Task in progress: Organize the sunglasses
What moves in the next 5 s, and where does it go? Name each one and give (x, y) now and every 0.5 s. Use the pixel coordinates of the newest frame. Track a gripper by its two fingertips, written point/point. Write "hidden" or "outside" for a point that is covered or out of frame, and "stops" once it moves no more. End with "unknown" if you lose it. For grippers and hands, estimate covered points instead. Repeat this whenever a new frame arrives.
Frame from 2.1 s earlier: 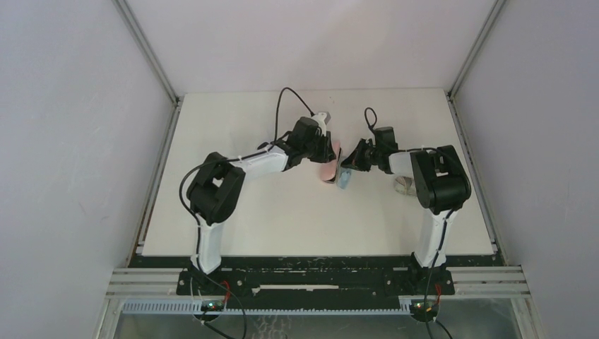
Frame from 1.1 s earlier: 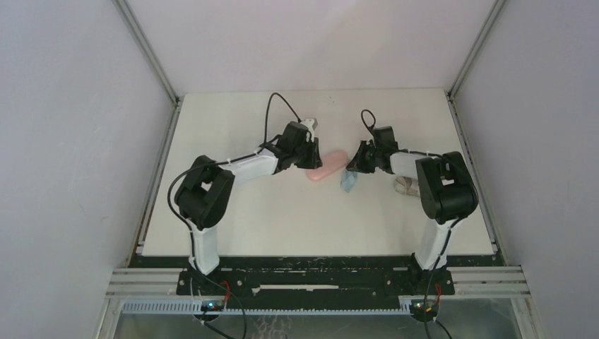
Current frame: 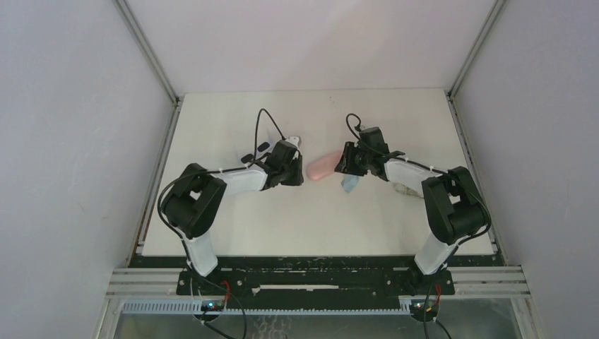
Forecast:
pink glasses case: (326, 165) (328, 164) (332, 163) (329, 164) (328, 164) (330, 159) (360, 143) (380, 141) stops
left gripper: (298, 185)/(303, 181) (308, 185)/(313, 181) (321, 195)/(327, 189) (298, 206)/(308, 196) (293, 205)/(303, 194) (290, 204)/(299, 194) stops
right gripper: (335, 169)/(343, 173) (331, 167)/(345, 172) (329, 158)/(344, 164) (319, 161)/(336, 166) (318, 160)/(338, 163) (319, 155)/(341, 155) (350, 138)/(370, 138) (368, 137)/(390, 136) (374, 141)/(395, 141) (388, 142)/(408, 146) (404, 155)/(431, 168)

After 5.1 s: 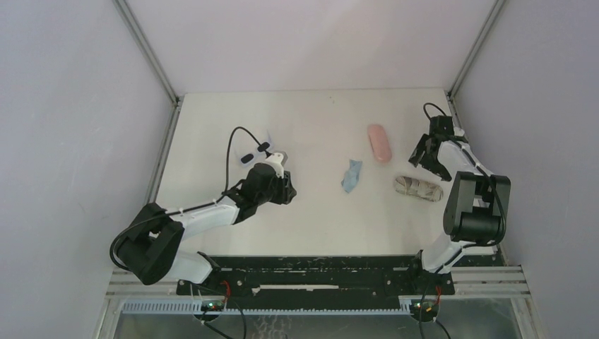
beige patterned glasses case: (417, 188) (414, 190) (395, 205) (393, 213) (390, 222) (388, 227) (387, 229) (368, 232) (353, 230) stops
right gripper: (410, 163)/(440, 179) (404, 177)/(434, 189) (378, 192)/(409, 197) (376, 198)/(407, 205) (374, 203)/(405, 212) (376, 208)/(406, 221) (381, 212)/(410, 231) (361, 216)/(386, 236) (344, 216)/(366, 233) (339, 222)/(365, 230) (336, 226)/(364, 228)

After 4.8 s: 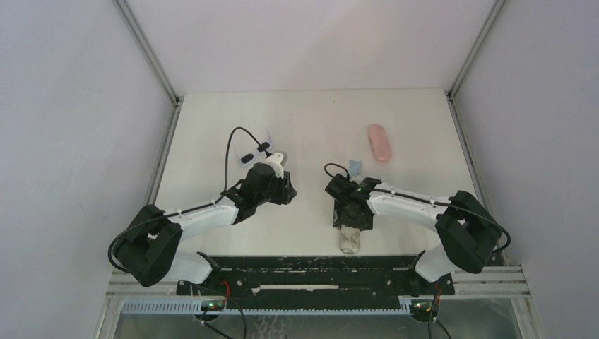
beige patterned glasses case: (350, 231) (340, 221) (325, 205) (327, 204) (327, 204) (328, 204) (327, 201) (320, 187) (313, 173) (300, 181) (291, 190)
left gripper: (287, 203)/(297, 193) (279, 202)/(288, 190) (268, 200)/(276, 184) (268, 200)/(275, 184) (268, 200)/(275, 184) (268, 201)/(276, 185) (269, 200)/(275, 184) (271, 193)/(269, 173) (273, 186)/(263, 162) (281, 196)/(272, 163) (285, 210)/(281, 171)
right gripper: (336, 226)/(364, 228) (326, 217)/(353, 217) (312, 204)/(338, 201) (312, 204)/(340, 200) (312, 203)/(340, 199) (313, 203)/(341, 199) (314, 202)/(339, 197) (311, 192)/(331, 182) (309, 182)/(322, 167) (301, 195)/(309, 171) (292, 205)/(299, 177)

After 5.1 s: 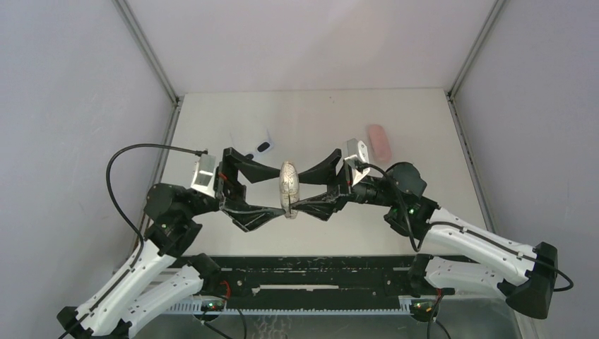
beige patterned glasses case: (289, 190) (287, 194) (291, 180) (295, 163) hidden hidden hidden hidden hidden (312, 189) (313, 188)
left gripper: (285, 212)/(282, 172) (287, 213)/(280, 177) (290, 193)/(279, 167) (292, 172)/(278, 155) (264, 189)/(263, 165) (236, 205)/(247, 174) (236, 207)/(244, 178) (232, 207)/(240, 177) (235, 206)/(241, 177) (255, 210)/(261, 191) (286, 221)/(284, 190)
right gripper: (291, 206)/(298, 177) (290, 211)/(296, 181) (293, 194)/(303, 169) (297, 174)/(313, 156) (296, 176)/(311, 163) (296, 178)/(310, 171) (294, 190)/(301, 169) (298, 199)/(295, 161) (301, 206)/(296, 164) (293, 182)/(315, 199) (327, 172)/(344, 168)

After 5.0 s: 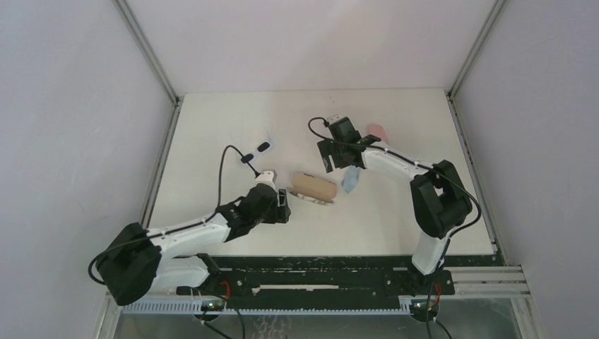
left gripper: (286, 221)/(285, 190) (291, 212)/(289, 182) (296, 203)/(294, 173) (292, 201)/(289, 170) (283, 203)/(278, 172) (277, 205)/(269, 174) (275, 208)/(267, 177) (279, 209)/(271, 178) stops
right gripper: (328, 171)/(344, 167) (329, 179)/(345, 174) (330, 188)/(346, 181) (330, 190)/(346, 184) (330, 187)/(346, 184) (328, 186)/(344, 184) (322, 189)/(337, 186) (317, 180)/(332, 176) (318, 178)/(332, 174) (320, 178)/(334, 173) (321, 182)/(336, 178)

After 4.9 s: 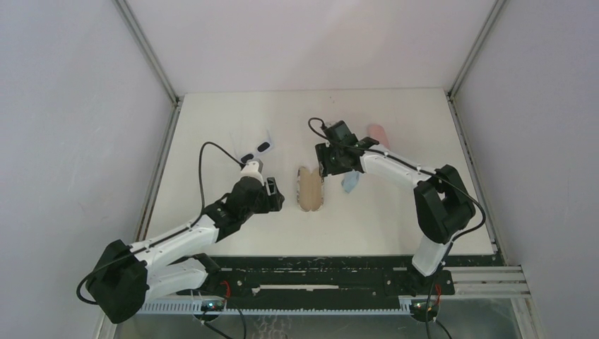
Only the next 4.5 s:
right gripper: (323, 177)/(338, 173) (320, 197)/(333, 193) (325, 200)/(337, 196) (329, 191)/(340, 189) (331, 190)/(342, 187) (331, 190)/(342, 188) (333, 187)/(342, 186) (333, 183)/(342, 181) (333, 180)/(342, 178) (333, 176)/(342, 174)

